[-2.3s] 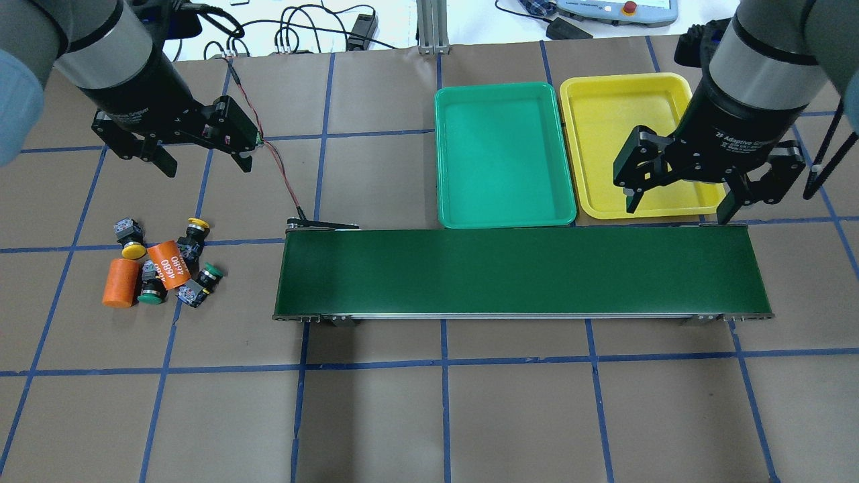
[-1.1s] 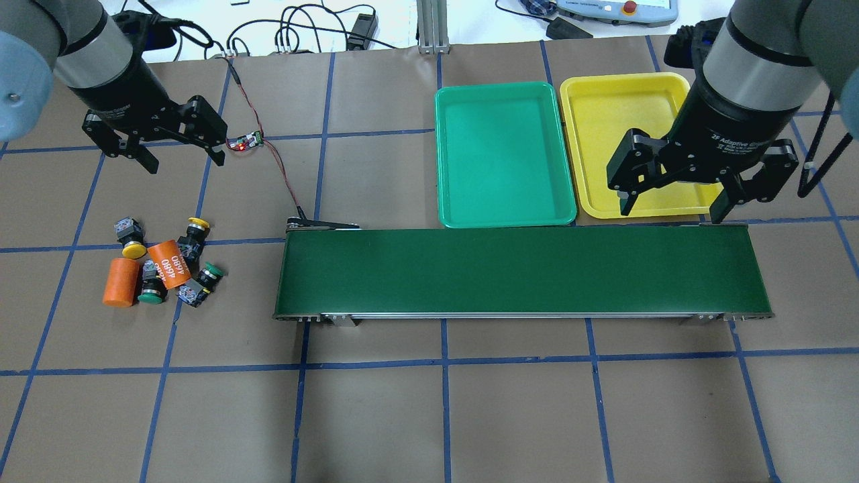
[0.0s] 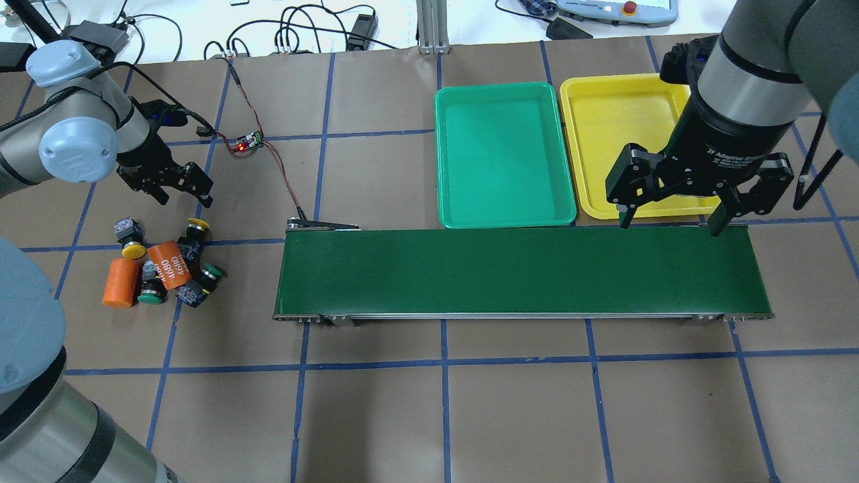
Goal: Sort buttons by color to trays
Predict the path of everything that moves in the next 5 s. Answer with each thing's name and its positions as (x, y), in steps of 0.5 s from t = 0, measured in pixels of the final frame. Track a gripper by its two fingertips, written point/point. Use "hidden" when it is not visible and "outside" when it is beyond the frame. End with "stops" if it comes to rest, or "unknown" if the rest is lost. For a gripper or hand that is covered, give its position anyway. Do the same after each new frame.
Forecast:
yellow push button: (193, 239) (193, 239) (193, 239) (193, 239) (193, 239) (188, 230) (181, 216) (234, 223) (288, 231) (315, 256) (336, 264)
orange cylinder marked 4680: (169, 264) (169, 264) (169, 264) (169, 264) (169, 264) (170, 263) (172, 260) (180, 257) (188, 254) stops
robot's left gripper: (168, 202)/(208, 204) (177, 217)/(215, 221) (178, 225)/(216, 233) (178, 233)/(217, 241) (174, 237)/(209, 243) (180, 240)/(200, 244) (179, 221)/(196, 224) (229, 192)/(249, 193) (287, 222)/(309, 220) (310, 265)/(332, 260) (304, 262)/(348, 252)

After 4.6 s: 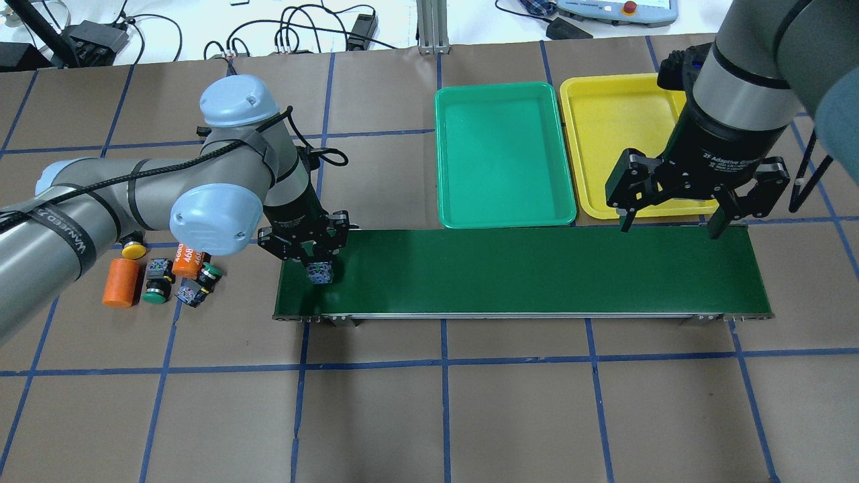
yellow push button: (318, 262) (338, 264) (348, 264) (361, 264) (373, 264) (385, 264) (397, 264) (409, 264) (420, 264) (432, 264) (444, 264)
orange cylinder marked 4680: (191, 254) (191, 254) (191, 254) (191, 254) (191, 254) (189, 254) (202, 233) (246, 244) (290, 256) (331, 267) (345, 270)
robot's left gripper: (312, 268)/(335, 263) (298, 257)/(346, 246) (217, 228)/(267, 223) (170, 228)/(213, 229) (175, 236)/(215, 238) (186, 249)/(210, 250) (202, 228)/(224, 232) (287, 233)/(301, 250) (324, 252)/(328, 276) (339, 258)/(340, 284) (317, 224)/(323, 271)
robot's right gripper: (626, 225)/(706, 232) (626, 225)/(707, 232) (626, 225)/(707, 233) (626, 227)/(707, 235) (625, 242)/(705, 250) (627, 242)/(706, 249) (623, 233)/(701, 240) (620, 235)/(696, 242) (614, 232)/(686, 237) (607, 231)/(676, 237) (600, 219)/(666, 225)

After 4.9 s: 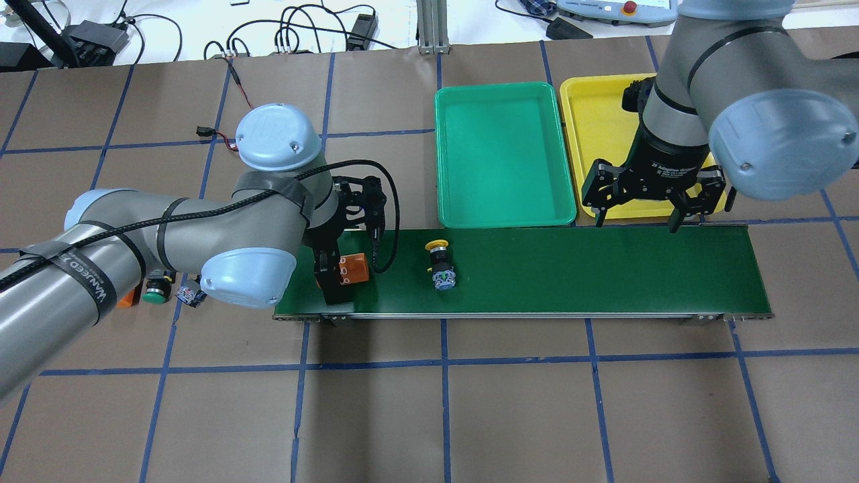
yellow push button: (442, 264) (453, 264) (465, 264) (477, 264) (488, 264) (501, 264) (514, 264) (530, 244) (595, 191) (627, 179) (658, 170)
orange cylinder marked 4680: (342, 270) (353, 270) (365, 270) (377, 270) (389, 270) (401, 270) (413, 270) (426, 270) (439, 270) (450, 269) (462, 269)
green push button: (200, 286) (200, 286) (200, 286) (200, 286) (200, 282) (213, 266) (270, 254) (317, 271) (337, 278) (348, 278) (360, 279)
robot's left gripper: (331, 232)/(335, 281) (233, 215)/(251, 256) (176, 263)/(204, 290) (174, 286)/(203, 310) (187, 282)/(207, 299) (201, 267)/(217, 276) (262, 260)/(284, 260) (314, 284)/(337, 282) (314, 279)/(350, 276) (259, 255)/(309, 247) (169, 260)/(216, 248)
robot's right gripper: (601, 223)/(668, 228) (594, 219)/(659, 226) (577, 218)/(639, 226) (535, 220)/(594, 226) (495, 234)/(549, 235) (484, 251)/(537, 251) (489, 260)/(536, 260) (515, 245)/(533, 245) (583, 183)/(602, 184) (638, 157)/(657, 157) (656, 158)/(674, 157)

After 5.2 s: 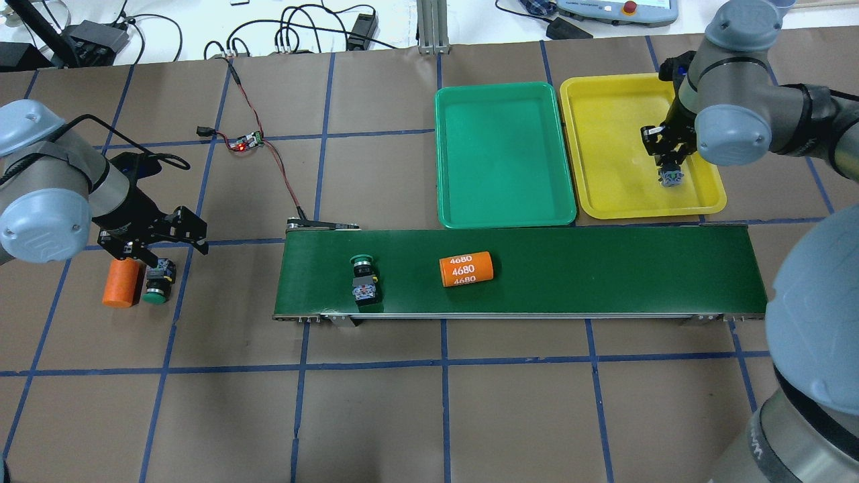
orange cylinder marked 4680: (466, 268) (478, 268) (491, 268) (504, 268) (517, 268) (529, 268) (542, 268) (555, 268) (569, 268) (582, 268) (593, 268)
green push button: (364, 279) (376, 279) (389, 279) (401, 279) (413, 279) (426, 279) (438, 279) (452, 279) (465, 279) (477, 279) (488, 279)
green push button: (157, 280) (157, 280) (157, 280) (157, 280) (199, 271) (249, 259) (294, 252) (322, 257) (346, 260) (359, 260) (370, 260)
robot's left gripper: (158, 264)/(205, 252) (145, 271)/(191, 263) (136, 277)/(180, 269) (149, 285)/(183, 280) (162, 274)/(182, 272) (226, 250)/(247, 250) (299, 251)/(320, 250) (318, 255)/(353, 255) (275, 230)/(326, 224) (161, 241)/(208, 228) (110, 257)/(154, 250)
robot's right gripper: (660, 160)/(677, 159) (650, 159)/(688, 157) (644, 156)/(694, 155) (659, 151)/(716, 149) (659, 163)/(724, 162) (644, 184)/(707, 183) (607, 195)/(670, 194) (583, 204)/(645, 200) (562, 211)/(622, 210) (507, 219)/(563, 222) (481, 238)/(535, 242)

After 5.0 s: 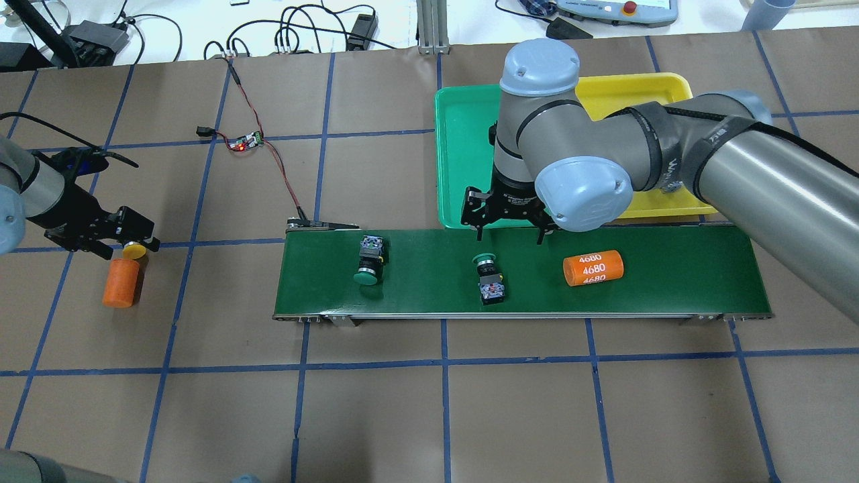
orange cylinder marked 4680: (593, 268) (608, 268) (620, 268) (630, 267) (647, 267) (659, 267) (672, 267) (685, 267) (697, 267) (710, 267) (722, 266)
green push button: (489, 279) (504, 279) (512, 270) (516, 237) (534, 180) (532, 178) (532, 178) (532, 178) (532, 178) (532, 178) hidden
green push button: (370, 260) (384, 260) (396, 260) (405, 260) (420, 260) (432, 260) (444, 260) (456, 260) (467, 260) (478, 260) (490, 260)
plain orange cylinder: (121, 283) (120, 283) (129, 279) (167, 260) (279, 252) (305, 264) (322, 271) (334, 271) (347, 271) (359, 271) (371, 271)
robot's left gripper: (109, 258)/(153, 251) (99, 277)/(140, 273) (116, 280)/(138, 279) (177, 247)/(201, 248) (286, 240)/(303, 257) (315, 254)/(321, 278) (321, 254)/(327, 283) (305, 232)/(325, 278) (221, 223)/(252, 256) (145, 205)/(191, 215) (100, 213)/(149, 206)
robot's right gripper: (481, 238)/(535, 243) (480, 262)/(532, 266) (499, 274)/(525, 276) (507, 221)/(530, 224) (525, 174)/(546, 175) (524, 168)/(545, 170) (519, 157)/(566, 162) (532, 167)/(585, 173) (535, 205)/(591, 212) (514, 221)/(569, 230) (500, 232)/(552, 243)

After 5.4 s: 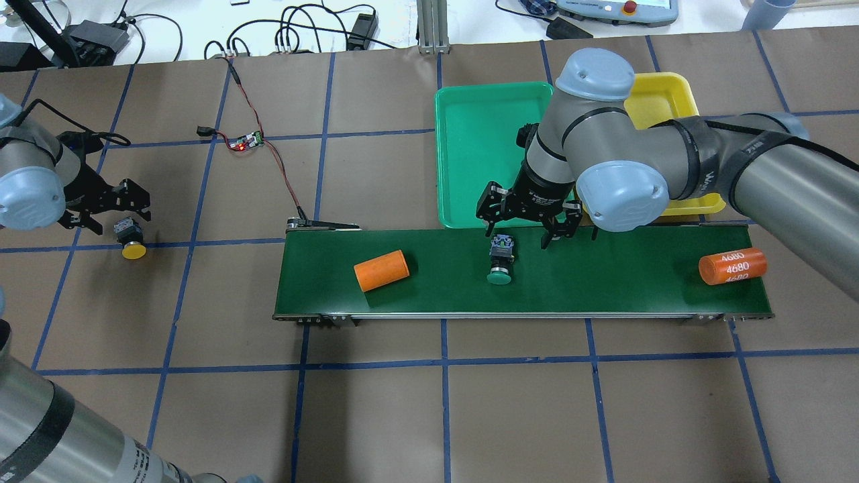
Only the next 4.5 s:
orange cylinder marked 4680: (733, 266) (745, 266) (758, 266) (787, 271) hidden hidden hidden hidden (812, 263) (812, 263)
green push button: (501, 260) (512, 260) (518, 258) (518, 197) (511, 167) (503, 172) stops
plain orange cylinder: (381, 271) (394, 271) (405, 271) (418, 270) (430, 270) (442, 270) (453, 268) (466, 268) (479, 267) (490, 267)
yellow push button: (130, 239) (132, 237) (144, 228) (240, 225) (313, 247) (343, 256) (354, 256) (366, 256) (378, 256) (388, 256)
robot's left gripper: (103, 230)/(147, 218) (126, 235)/(148, 228) (143, 223)/(164, 217) (241, 214)/(262, 215) (313, 236)/(335, 234) (311, 235)/(359, 231) (293, 202)/(352, 198) (261, 207)/(330, 207) (208, 187)/(274, 181) (191, 187)/(259, 184)
robot's right gripper: (491, 232)/(541, 244) (492, 242)/(532, 251) (506, 240)/(528, 246) (507, 182)/(529, 187) (499, 149)/(520, 153) (496, 150)/(517, 155) (488, 143)/(533, 152) (517, 137)/(565, 148) (561, 155)/(619, 165) (579, 178)/(642, 187)

